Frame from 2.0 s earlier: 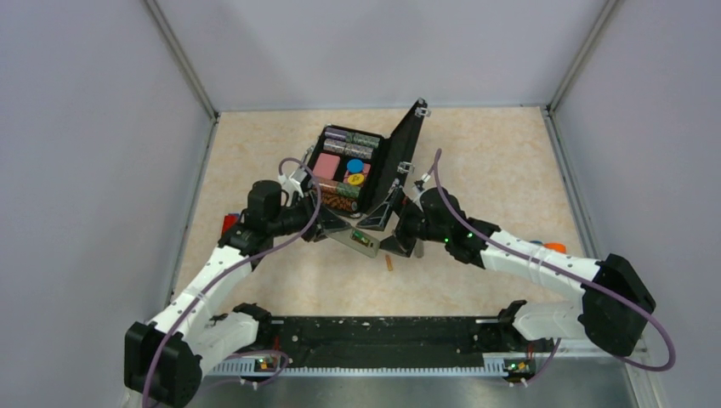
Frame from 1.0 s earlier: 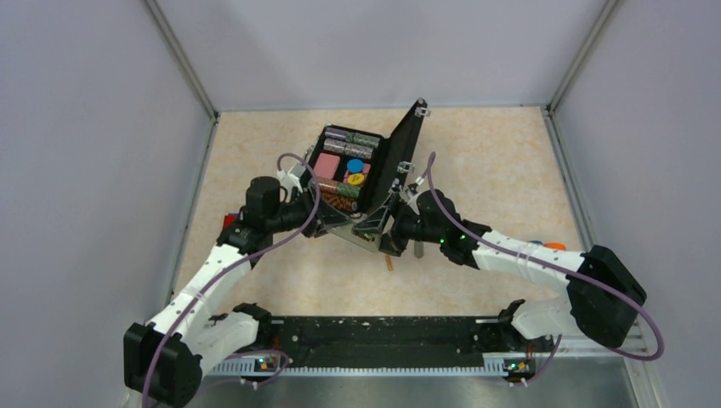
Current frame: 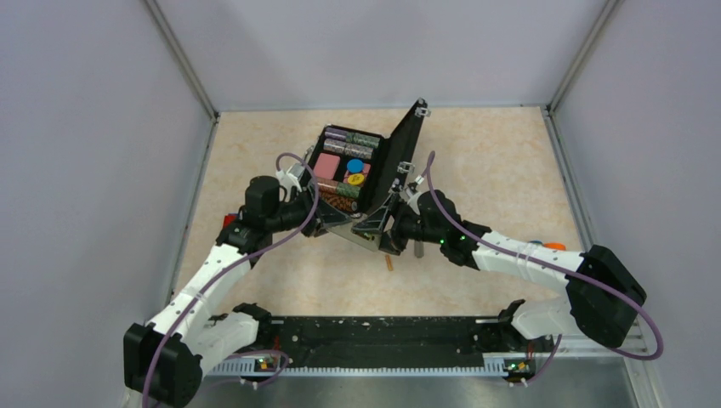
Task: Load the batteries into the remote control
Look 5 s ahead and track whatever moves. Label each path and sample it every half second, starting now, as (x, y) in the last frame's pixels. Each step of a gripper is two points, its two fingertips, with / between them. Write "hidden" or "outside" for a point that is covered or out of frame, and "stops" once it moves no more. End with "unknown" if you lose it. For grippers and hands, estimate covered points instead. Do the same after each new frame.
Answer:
grey remote control: (356, 233) (359, 231) (360, 230) (359, 232) (358, 234) (355, 232) (355, 229) (364, 247) (370, 258) (372, 261) (368, 255)
robot's left gripper: (346, 222)/(350, 218) (350, 217)/(353, 212) (353, 215)/(355, 210) (352, 214)/(355, 212) (353, 218)/(354, 218) (349, 217)/(351, 219) (329, 201)/(341, 215) (341, 220)/(348, 234) (364, 257)/(365, 271) (366, 272)/(366, 277) (364, 266)/(364, 272)
robot's right gripper: (354, 229)/(364, 242) (356, 225)/(363, 235) (360, 223)/(369, 236) (367, 226)/(378, 232) (364, 236)/(369, 233) (361, 238)/(361, 236) (361, 234)/(361, 229) (372, 250)/(373, 246) (379, 262)/(379, 258) (379, 265)/(380, 260) (376, 255)/(379, 234)

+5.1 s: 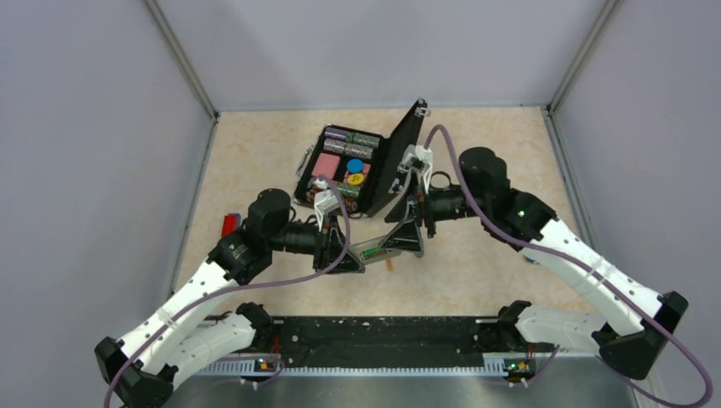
grey remote control: (367, 252) (362, 225) (358, 212) (355, 210) (354, 210) (348, 216) (330, 221) (321, 229) (314, 232) (311, 230) (316, 225)
orange battery: (390, 263) (390, 263) (390, 263) (390, 263) (390, 263) (390, 263) (390, 263) hidden hidden hidden (363, 227)
robot's left gripper: (364, 262)/(365, 268) (366, 234)/(369, 236) (364, 223)/(367, 225) (363, 224)/(366, 225) (361, 224)/(364, 225) (354, 225)/(358, 225) (336, 232)/(340, 232) (325, 242)/(329, 241) (319, 244)/(324, 242) (317, 243)/(322, 242) (323, 236)/(327, 235)
robot's right gripper: (379, 244)/(384, 221) (378, 214)/(396, 206) (365, 214)/(378, 213) (364, 209)/(374, 209) (358, 212)/(367, 213) (369, 218)/(381, 219) (392, 234)/(405, 234) (392, 266)/(406, 262) (384, 265)/(393, 261) (386, 262)/(387, 262) (362, 226)/(362, 226)

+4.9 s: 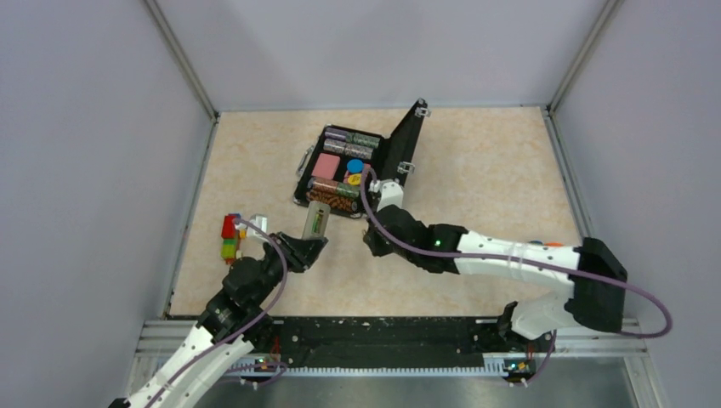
grey remote control: (314, 227) (326, 215) (325, 205) (321, 201) (321, 201) (321, 202) (318, 203) (316, 204) (317, 207) (322, 216) (328, 221)
orange battery: (365, 233) (348, 186) (336, 179) (328, 180) (323, 183) (322, 186) (321, 189) (319, 192) (321, 196) (327, 205) (335, 213)
robot's left gripper: (321, 239)/(325, 238) (338, 226)/(341, 226) (340, 212)/(339, 211) (336, 207)/(334, 206) (335, 207)/(334, 206) (333, 209)/(331, 206) (330, 210)/(328, 207) (327, 209)/(326, 206) (326, 212)/(326, 210) (333, 224)/(334, 223) (338, 230)/(339, 230)
robot's right gripper: (366, 237)/(367, 237) (347, 183)/(348, 183) (333, 181)/(334, 181) (329, 180)/(329, 180) (323, 183)/(324, 183) (324, 184)/(325, 184) (321, 191)/(322, 190) (325, 195)/(327, 194) (330, 199)/(334, 197) (338, 194)/(365, 185) (333, 199)/(355, 205)

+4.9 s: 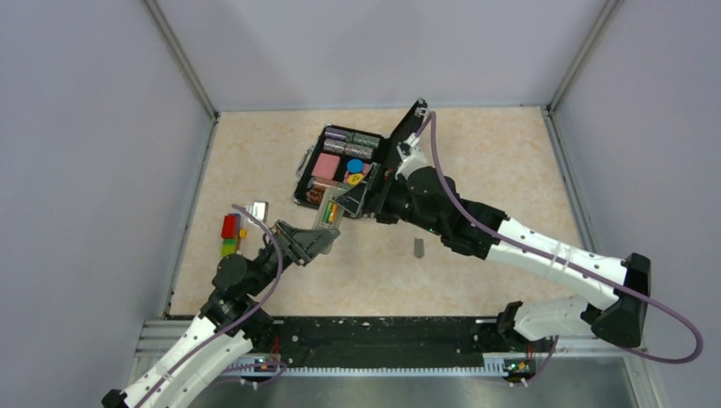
robot's right gripper: (336, 200)/(359, 204) (336, 203)/(351, 213) (336, 192)/(350, 203) (329, 210)/(346, 210) (331, 211)/(346, 208) (327, 208)/(345, 204) (339, 186)/(354, 195) (333, 187)/(342, 198) (333, 192)/(340, 200) stops

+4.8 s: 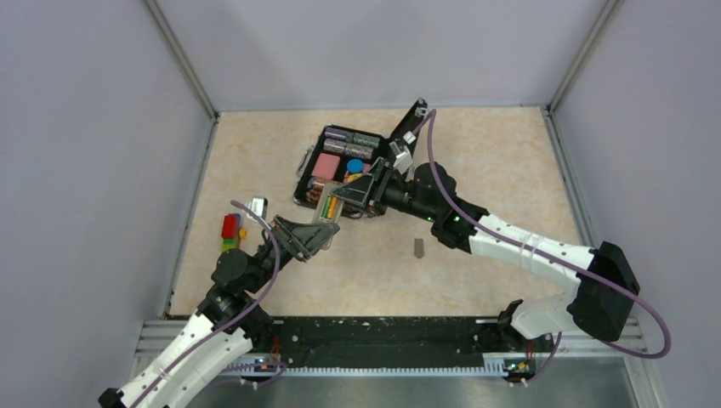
grey remote control: (326, 215) (325, 214) (325, 215) (326, 217) (324, 220) (333, 232) (349, 247) (364, 255) (388, 266) (383, 270) (380, 273)
orange battery: (332, 207) (331, 206) (332, 207) (334, 209) (331, 212) (341, 227) (358, 246) (371, 255) (393, 267) (389, 270) (387, 273)
robot's left gripper: (337, 225)/(337, 223) (337, 222)/(336, 220) (337, 222)/(335, 220) (337, 225)/(336, 223) (335, 226)/(334, 223) (341, 240)/(343, 241) (353, 256)/(354, 259) (336, 243)/(342, 248) (302, 244)/(315, 238) stops
robot's right gripper: (332, 194)/(337, 198) (330, 192)/(334, 194) (332, 191)/(336, 192) (333, 195)/(339, 193) (331, 201)/(350, 190) (346, 200)/(363, 190) (355, 239)/(358, 232) (368, 249)/(371, 247) (391, 264)/(396, 266) (379, 266)/(384, 268) (388, 271)/(406, 281)

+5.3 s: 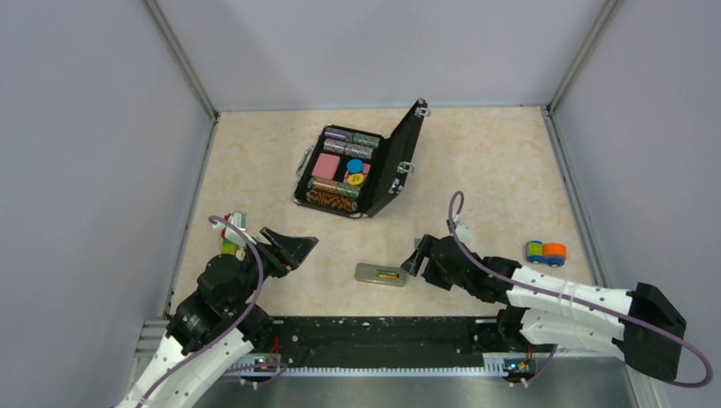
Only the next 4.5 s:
grey battery cover: (419, 248) (419, 248) hidden hidden hidden (392, 257) (388, 261) hidden hidden hidden
robot's left gripper: (302, 245)/(315, 238) (301, 246)/(314, 239) (300, 246)/(313, 238) (299, 246)/(312, 238) (302, 252)/(315, 244) (321, 263)/(333, 256) (332, 269)/(343, 261) (336, 268)/(345, 259) (328, 261)/(337, 252) (323, 261)/(333, 252)
robot's right gripper: (403, 265)/(424, 274) (414, 251)/(438, 251) (416, 256)/(432, 255) (415, 251)/(425, 251) (414, 247)/(420, 245) (397, 264)/(401, 260) (396, 269)/(398, 263) (393, 274)/(394, 268) stops

